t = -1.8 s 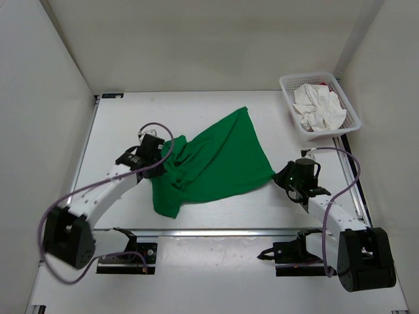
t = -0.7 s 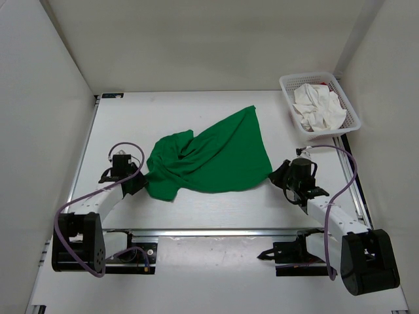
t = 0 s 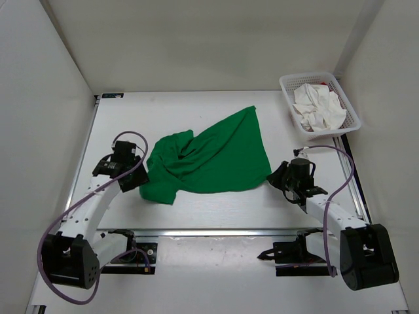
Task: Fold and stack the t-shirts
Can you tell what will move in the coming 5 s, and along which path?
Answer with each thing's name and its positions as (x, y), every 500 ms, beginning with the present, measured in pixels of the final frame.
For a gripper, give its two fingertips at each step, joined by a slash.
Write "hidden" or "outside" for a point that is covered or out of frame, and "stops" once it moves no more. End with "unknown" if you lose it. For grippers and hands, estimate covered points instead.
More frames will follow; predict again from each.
green t-shirt: (210, 159) (210, 159) (224, 149) (221, 148) (221, 148) (221, 148) (218, 150) (211, 154) (205, 154) (210, 99) (204, 102)
robot's left gripper: (133, 187)/(146, 181) (149, 184)/(155, 182) (177, 154)/(185, 151) (142, 171)/(148, 165) (151, 164)/(156, 157) (155, 159)/(155, 159) (156, 136)/(156, 136) (102, 71)/(103, 71) (142, 105)/(142, 104) (97, 26)/(97, 25) (120, 126)/(120, 125)
robot's right gripper: (268, 177)/(268, 177) (266, 179)/(266, 179) (266, 177)/(266, 177) (266, 175)/(266, 175) (264, 175)/(264, 175) (264, 175)/(264, 175) (273, 145)/(273, 145) (298, 61)/(298, 61) (266, 80)/(266, 80) (313, 24)/(313, 24) (282, 127)/(282, 127)

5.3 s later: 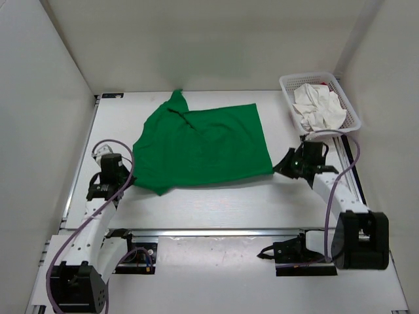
green t-shirt: (200, 145) (204, 149) (205, 142) (206, 139) (206, 139) (206, 139) (206, 139) (205, 151) (205, 157) stops
robot's left gripper: (129, 177)/(130, 177) (144, 188)/(144, 188) (148, 150)/(148, 150) (151, 130)/(152, 130) (139, 144)/(144, 139) (135, 175)/(142, 166) (142, 162)/(142, 162) (135, 189)/(135, 189) (128, 196)/(137, 184) (164, 181)/(164, 181) (165, 183)/(171, 178)
robot's right gripper: (274, 169)/(274, 169) (273, 192)/(273, 192) (276, 160)/(276, 160) (274, 149)/(274, 149) (275, 146)/(280, 150) (275, 170)/(279, 174) (276, 164)/(276, 164) (278, 184)/(278, 184) (280, 186)/(286, 192) (266, 180)/(266, 180) (254, 183)/(254, 183)

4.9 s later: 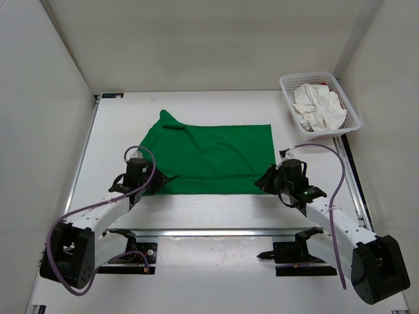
green t-shirt: (205, 158) (205, 158) (205, 158) (205, 158) (205, 158) (205, 158) (205, 158) (205, 167) stops
robot's left gripper: (164, 184)/(170, 179) (167, 179)/(171, 175) (168, 177)/(168, 177) (177, 159)/(178, 159) (182, 153)/(184, 152) (170, 159)/(175, 155) (170, 180)/(173, 177) (162, 189)/(168, 184) (158, 131)/(161, 127) (150, 116)/(152, 114) (149, 130)/(152, 126)
robot's right gripper: (255, 183)/(255, 183) (253, 184)/(253, 184) (253, 184)/(253, 184) (253, 186)/(253, 186) (253, 186)/(253, 186) (254, 181)/(254, 181) (255, 190)/(255, 190) (267, 197)/(267, 197) (256, 188)/(256, 188) (253, 189)/(253, 189) (252, 188)/(252, 188)

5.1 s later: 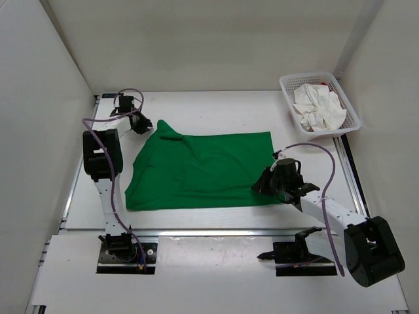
robot's left gripper: (149, 129)/(152, 125) (158, 126)/(162, 123) (158, 125)/(158, 125) (158, 124)/(158, 124) (156, 122)/(158, 120) (160, 122)/(162, 121) (157, 124)/(157, 124) (144, 115)/(144, 115) (145, 120)/(147, 118) (149, 128)/(153, 124) (151, 126)/(155, 123)
robot's right gripper: (252, 188)/(252, 188) (252, 187)/(252, 187) (251, 187)/(252, 188) (248, 189)/(250, 189) (248, 189)/(249, 189) (247, 189)/(248, 189) (245, 181)/(247, 181) (257, 149)/(262, 151) (268, 134)/(272, 136) (267, 139)/(272, 141) (266, 140)/(271, 142)

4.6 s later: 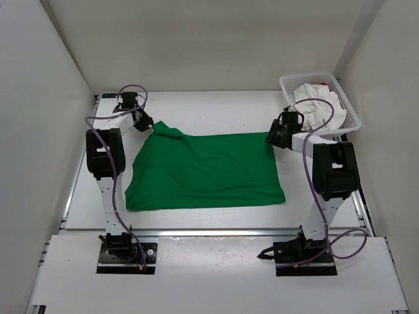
green t-shirt: (205, 170) (205, 170) (205, 170) (205, 170) (205, 170) (205, 170) (205, 176) (205, 181) stops
robot's left gripper: (149, 127)/(153, 123) (153, 126)/(156, 123) (155, 125)/(155, 125) (154, 123)/(154, 123) (154, 125)/(154, 125) (145, 121)/(145, 121) (140, 144)/(140, 144) (145, 171)/(145, 171) (146, 187)/(147, 186) (143, 173)/(145, 172) (155, 169)/(156, 167)
robot's right gripper: (267, 140)/(272, 142) (266, 140)/(271, 142) (268, 140)/(273, 142) (267, 131)/(272, 133) (268, 132)/(268, 132) (274, 136)/(274, 136) (276, 157)/(276, 157) (278, 165)/(278, 165) (277, 171)/(278, 172) (260, 165)/(260, 165) (191, 164)/(192, 164)

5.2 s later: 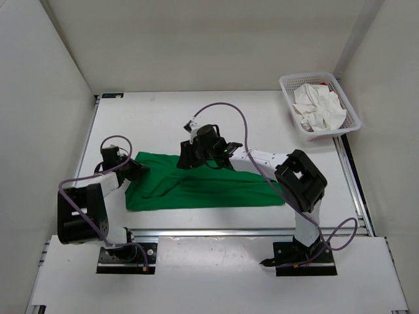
robot's left gripper: (148, 169)/(148, 168) (147, 172)/(148, 170) (147, 171)/(148, 170) (146, 172)/(147, 171) (148, 164)/(149, 163) (151, 183)/(151, 182) (160, 171)/(161, 169) (155, 178)/(155, 177) (166, 161)/(167, 160) (165, 170)/(167, 169) (160, 161)/(162, 160)
robot's right gripper: (177, 166)/(182, 164) (167, 175)/(172, 172) (169, 181)/(170, 181) (179, 200)/(183, 197) (181, 190)/(181, 190) (186, 198)/(186, 198) (258, 175)/(258, 175) (268, 183)/(268, 183) (225, 157)/(225, 157) (184, 155)/(189, 153) (165, 168)/(166, 167)

